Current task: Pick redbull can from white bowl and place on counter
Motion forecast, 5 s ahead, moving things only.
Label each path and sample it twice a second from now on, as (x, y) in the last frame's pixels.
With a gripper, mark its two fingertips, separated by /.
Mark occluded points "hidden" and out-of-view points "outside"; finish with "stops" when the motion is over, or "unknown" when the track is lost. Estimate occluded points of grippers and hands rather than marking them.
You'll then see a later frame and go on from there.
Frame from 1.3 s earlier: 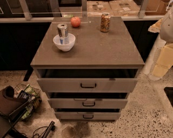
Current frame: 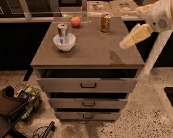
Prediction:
robot gripper with yellow fingers: (122, 45)/(137, 10) (107, 29)/(124, 3) (101, 23)/(120, 0) (86, 30)/(106, 5) (71, 35)/(89, 13) (64, 37)/(83, 18) (58, 39)/(77, 24) (55, 38)/(73, 25) (54, 35)/(67, 25) (54, 31)/(62, 26) (54, 31)/(60, 26)

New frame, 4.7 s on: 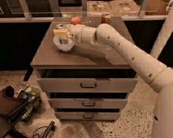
silver and blue Red Bull can: (63, 36) (61, 35) (59, 32) (59, 22) (66, 16) (75, 16) (85, 21) (92, 28) (92, 37) (91, 43) (91, 42)
robot gripper with yellow fingers: (54, 31)/(61, 26) (53, 30)/(59, 25) (51, 27)/(57, 22) (50, 15)/(56, 9) (56, 8)/(62, 3) (65, 7)/(71, 2) (76, 12)/(82, 8) (84, 20)/(90, 15) (85, 30)/(91, 25) (83, 36)/(89, 31) (83, 36)/(89, 31)

